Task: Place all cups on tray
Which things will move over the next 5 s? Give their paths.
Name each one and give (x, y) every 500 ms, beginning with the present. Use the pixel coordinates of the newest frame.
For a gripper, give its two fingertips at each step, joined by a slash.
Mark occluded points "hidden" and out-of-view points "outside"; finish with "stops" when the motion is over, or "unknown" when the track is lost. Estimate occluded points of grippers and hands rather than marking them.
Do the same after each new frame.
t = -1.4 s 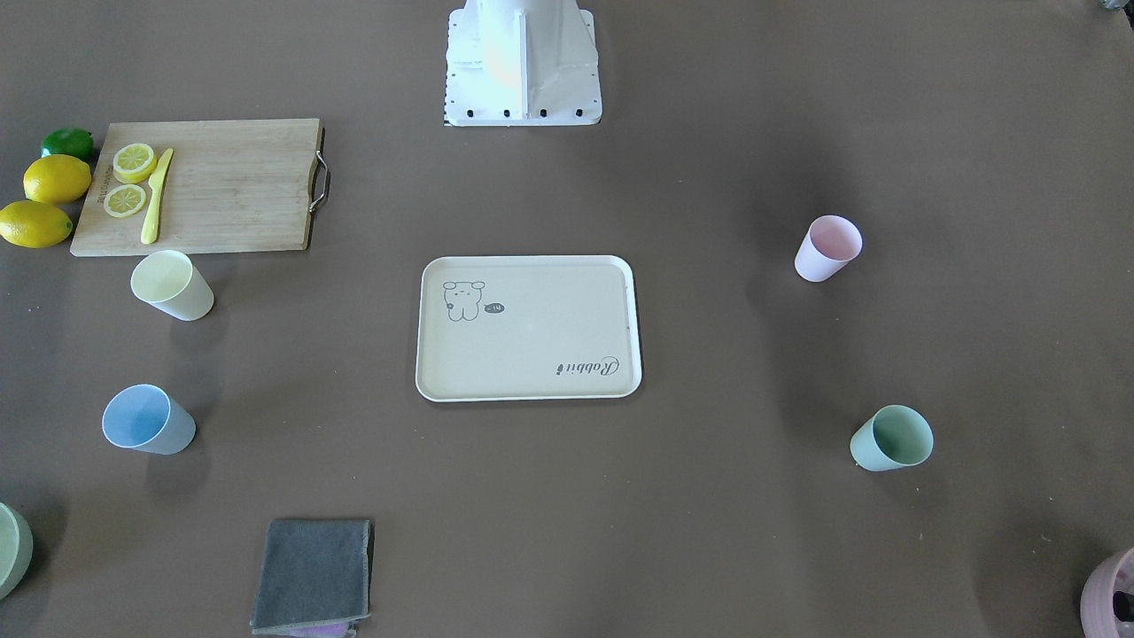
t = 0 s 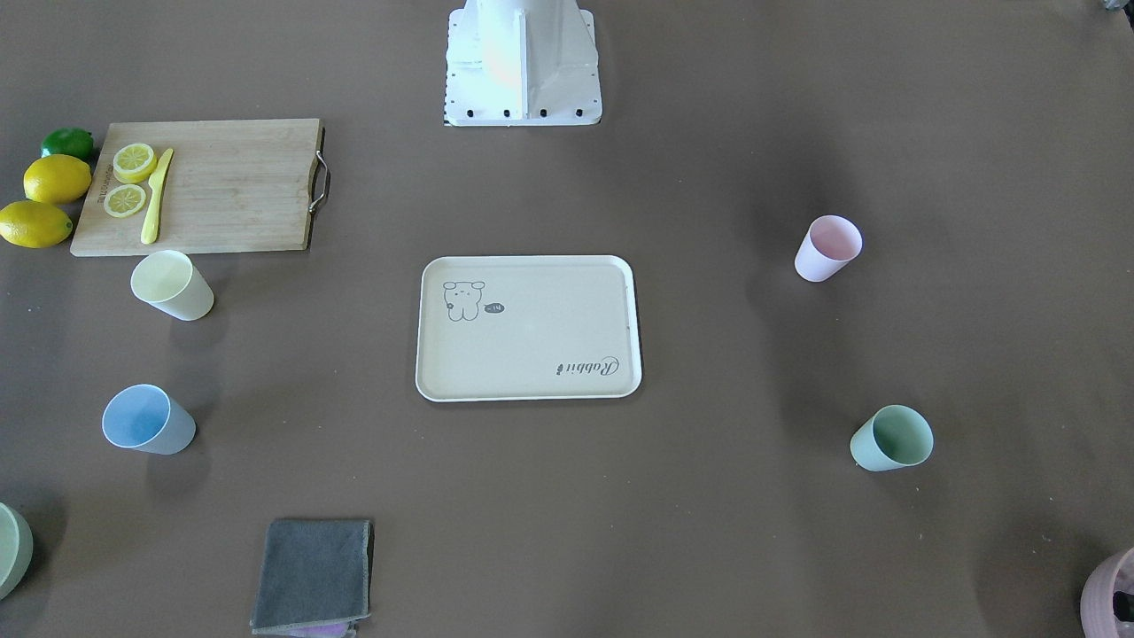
cream cup: (172, 285) (172, 285) (172, 285) (172, 285) (172, 285) (197, 287) (231, 290) (305, 286) (395, 280) (448, 278) (450, 281)
pink cup: (827, 248) (827, 248) (827, 248) (827, 248) (827, 248) (827, 248) (827, 248) (827, 248) (827, 248) (795, 253) (718, 264)
robot's left gripper: outside outside outside outside/(1125, 258) outside/(1124, 262) outside/(1115, 263) (1093, 269)/(1033, 272) (972, 258)/(918, 257) (897, 252)/(849, 249) (858, 251)/(841, 250) (792, 266)/(790, 266)
robot's right gripper: outside outside (49, 302)/outside (160, 301)/(101, 308) (163, 289)/(115, 296) (155, 287)/(141, 289) (188, 291)/(186, 292) (324, 290)/(321, 290) (416, 277)/(414, 277) (424, 281)/(422, 281) (431, 287)/(407, 289)

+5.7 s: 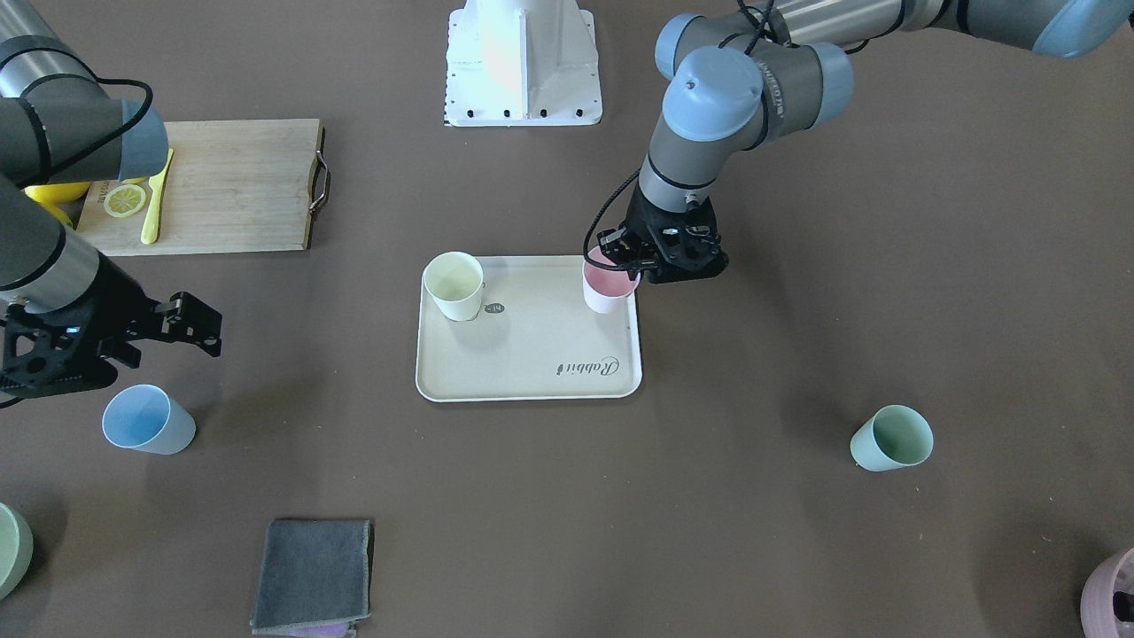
pink cup: (610, 280) (596, 282) (583, 284) stops
blue cup: (147, 418) (147, 418) (147, 418) (219, 404) (291, 390) (360, 375) (412, 354) (464, 334) (474, 328) stops
green cup: (891, 438) (891, 438) (891, 438) (891, 438) (891, 438) (891, 438) (892, 441) (893, 444) (879, 444) (831, 439) (772, 425)
robot's left gripper: (636, 278)/(634, 278) (607, 286)/(604, 287) (624, 283)/(571, 289) (706, 298)/(643, 301) (882, 341)/(812, 337) (960, 398)/(892, 395) (973, 425)/(905, 424) (975, 436)/(910, 436) (959, 439)/(910, 440) (912, 445)/(907, 446) (768, 420)/(767, 420)
robot's right gripper: (219, 349)/(145, 360) (163, 381)/(89, 387) (137, 408)/(64, 409) (129, 419)/(81, 418) (197, 403)/(195, 402) (353, 372)/(351, 372) (432, 343)/(430, 343) (450, 330)/(448, 330) (457, 326)/(448, 325) (438, 326)/(385, 322) (358, 347)/(292, 342)

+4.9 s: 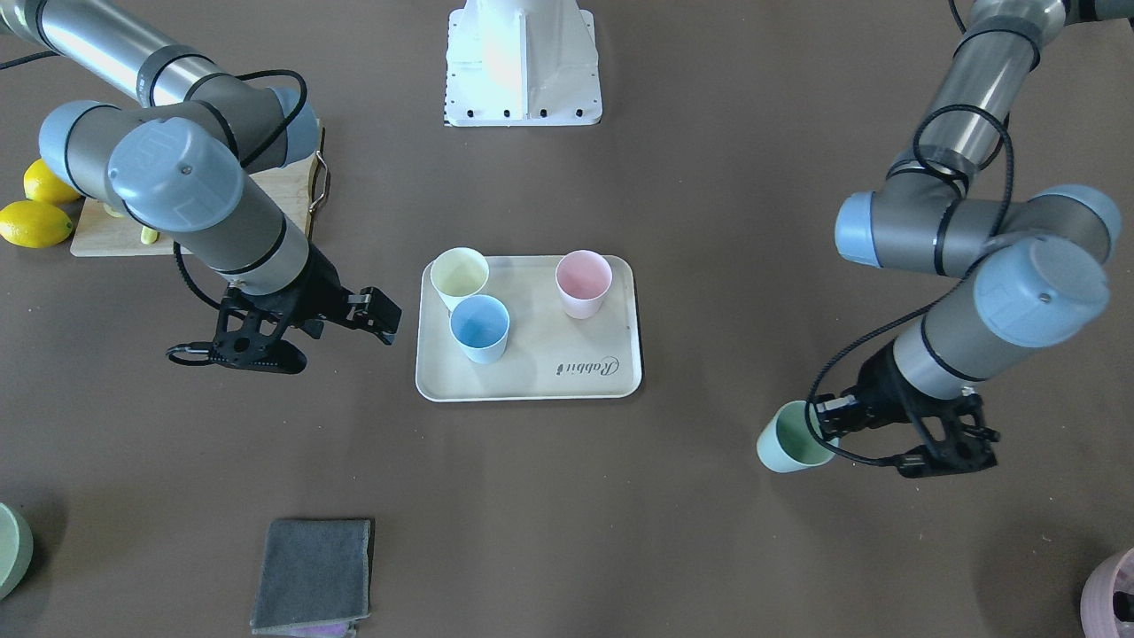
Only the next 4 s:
green cup: (797, 436) (707, 396) (617, 356) (566, 333) stops
robot's left gripper: (829, 435)/(827, 435) (644, 373)/(643, 373) (592, 330)/(591, 330) (610, 330)/(578, 331) (787, 325)/(713, 319) (1102, 314)/(1016, 298) outside outside outside
robot's right gripper: (388, 339)/(322, 334) (277, 361)/(209, 357) (214, 367)/(145, 361) (194, 361)/(125, 354) (82, 351)/(10, 349) outside outside outside outside

